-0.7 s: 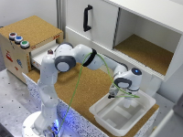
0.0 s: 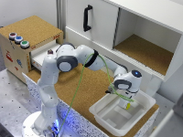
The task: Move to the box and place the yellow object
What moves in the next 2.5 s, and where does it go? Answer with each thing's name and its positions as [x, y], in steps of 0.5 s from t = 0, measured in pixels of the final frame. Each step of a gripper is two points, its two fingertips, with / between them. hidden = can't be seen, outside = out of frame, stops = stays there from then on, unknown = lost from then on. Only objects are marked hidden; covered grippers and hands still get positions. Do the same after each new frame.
gripper: [128, 106]/[131, 103] [126, 106]/[133, 101] [127, 101]/[134, 94] [124, 90]/[129, 82] [118, 77]/[117, 69] [109, 64]/[102, 59]

